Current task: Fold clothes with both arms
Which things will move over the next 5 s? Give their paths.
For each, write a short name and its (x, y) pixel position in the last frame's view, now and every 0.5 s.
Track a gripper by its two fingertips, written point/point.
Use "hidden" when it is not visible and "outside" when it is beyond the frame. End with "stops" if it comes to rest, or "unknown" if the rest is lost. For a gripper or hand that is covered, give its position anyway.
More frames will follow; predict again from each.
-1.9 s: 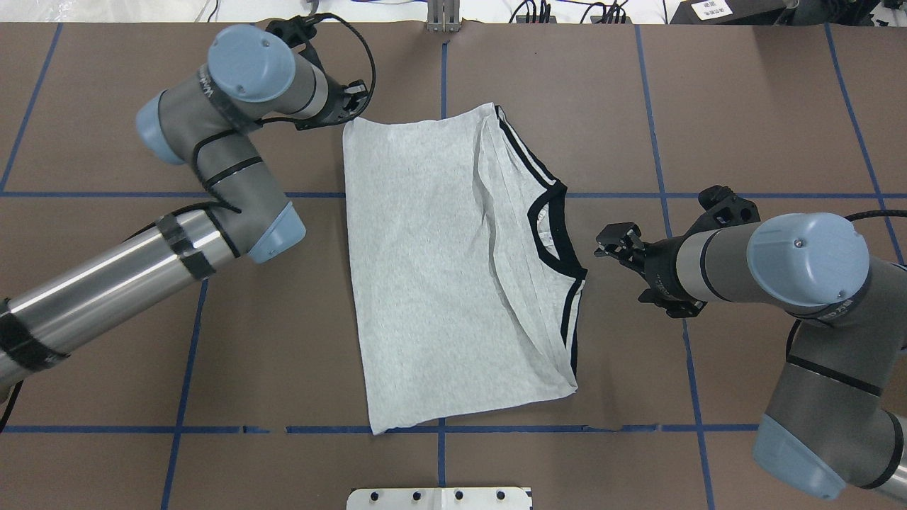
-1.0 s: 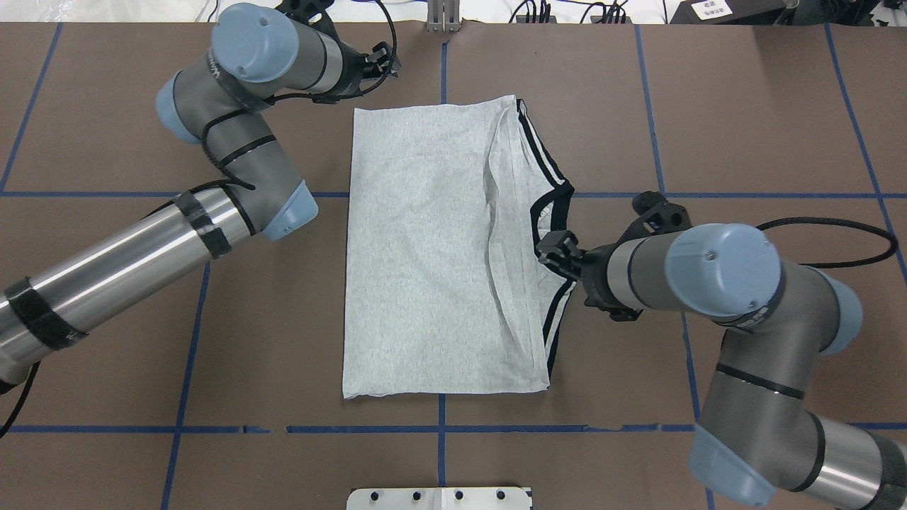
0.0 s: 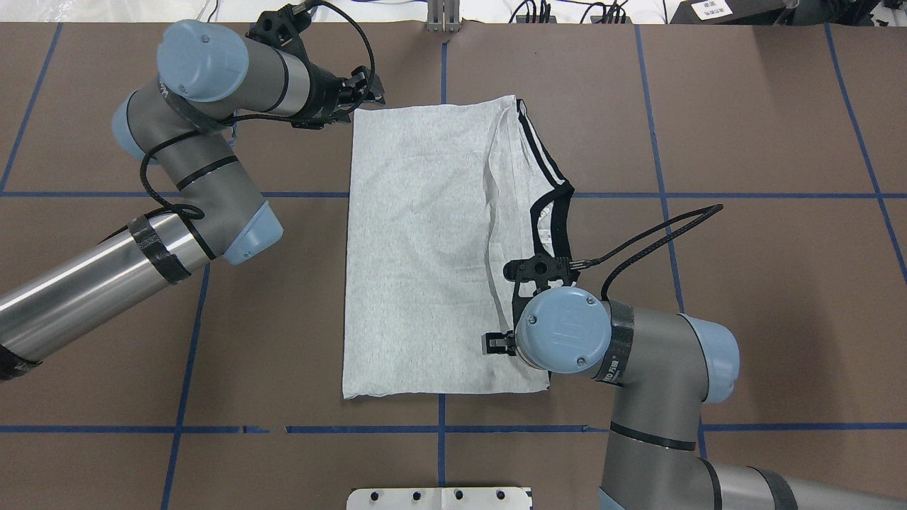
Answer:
robot's right gripper: (506, 346)/(562, 343) (546, 355)/(601, 345) (561, 370)/(618, 361) (523, 358)/(580, 366) (496, 330)/(537, 364) (497, 331)/(533, 366) (499, 346)/(536, 382) (506, 352)/(543, 387) (507, 356)/(543, 390) (515, 363)/(535, 382) (517, 369)/(523, 375)

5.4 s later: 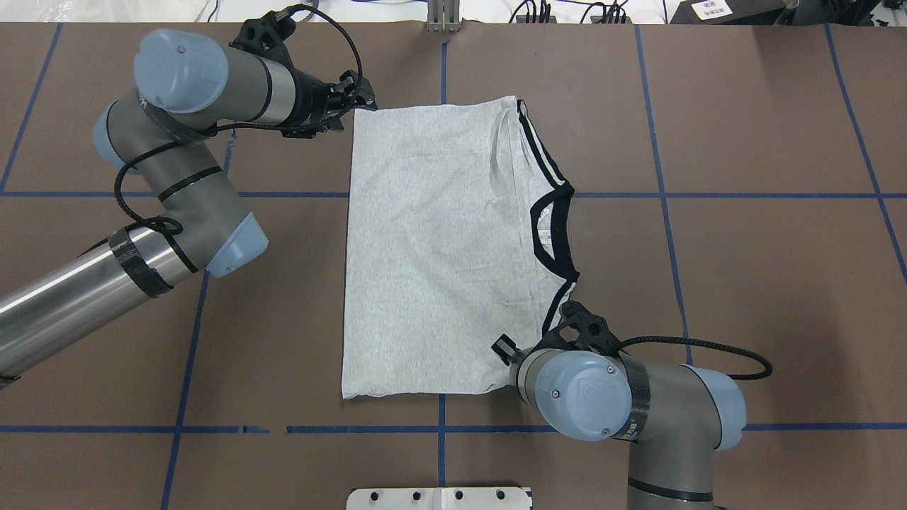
robot's left gripper: (343, 124)/(374, 105) (342, 125)/(373, 106) (336, 146)/(366, 125) (337, 152)/(367, 131) (338, 153)/(368, 132) (337, 153)/(367, 133) (337, 153)/(367, 132) (336, 154)/(366, 133) (336, 176)/(365, 154) (366, 297)/(392, 271) (347, 375)/(379, 349)
robot's right gripper: (517, 366)/(521, 370) (519, 365)/(523, 368) (522, 377)/(526, 381) (521, 363)/(546, 391) (519, 355)/(558, 396) (518, 357)/(556, 398) (519, 361)/(551, 395) (532, 376)/(535, 379) stops

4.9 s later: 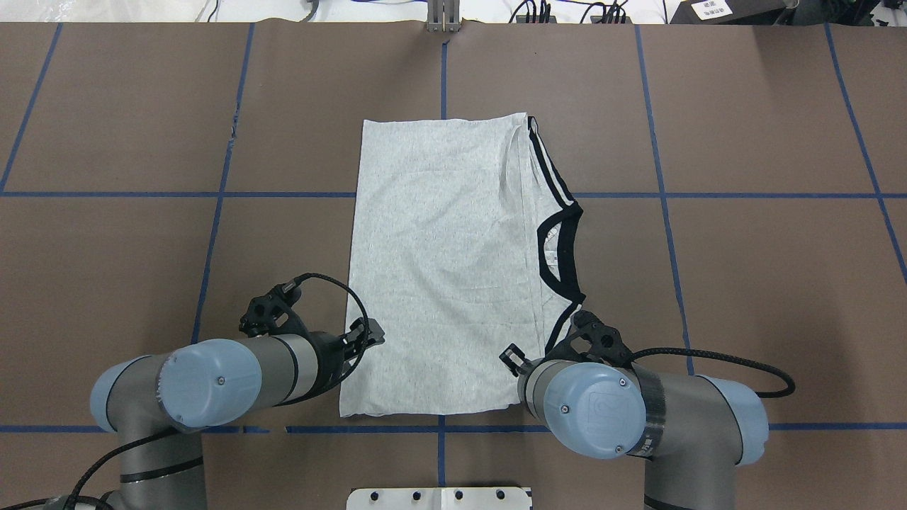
grey T-shirt with black trim: (452, 268) (452, 268) (452, 269) (452, 270) (452, 272) (450, 307) (446, 298) (447, 256) (448, 249) (448, 241) (448, 238)
robot's left gripper: (352, 363)/(382, 337) (343, 402)/(376, 376) (337, 418)/(369, 393) (347, 408)/(356, 402) (348, 412)/(349, 412) (349, 453)/(351, 452) (347, 408)/(348, 407) (336, 305)/(337, 304) (339, 248)/(340, 248) (341, 218)/(342, 217) (340, 206)/(341, 205)
robot's right gripper: (526, 378)/(529, 381) (526, 378)/(530, 381) (526, 378)/(530, 381) (527, 377)/(530, 381) (526, 379)/(530, 383) (529, 409)/(533, 413) (537, 366)/(541, 370) (528, 290)/(532, 294) (515, 240)/(519, 244) (506, 207)/(509, 210) (509, 204)/(512, 207)

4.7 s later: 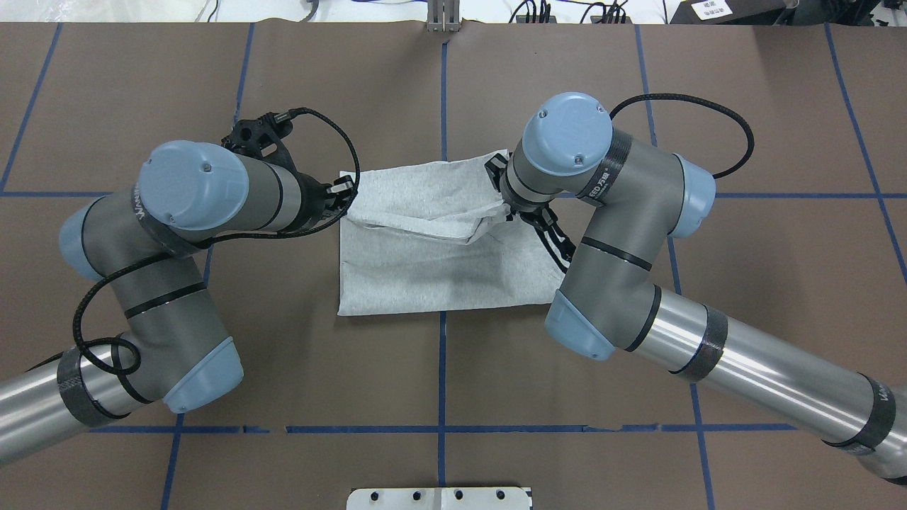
robot's left gripper: (341, 210)/(342, 209) (339, 204)/(340, 203) (335, 199)/(336, 199) (333, 195)/(337, 193) (312, 163)/(330, 154) (300, 144)/(319, 136) (246, 110)/(269, 107) (96, 60)/(123, 66) outside outside outside
robot's right gripper: (509, 205)/(512, 208) (508, 200)/(511, 204) (505, 192)/(508, 196) (503, 187)/(514, 199) (522, 136)/(562, 168) (539, 123)/(581, 153) (613, 128)/(663, 150) (773, 121)/(832, 128) outside outside outside

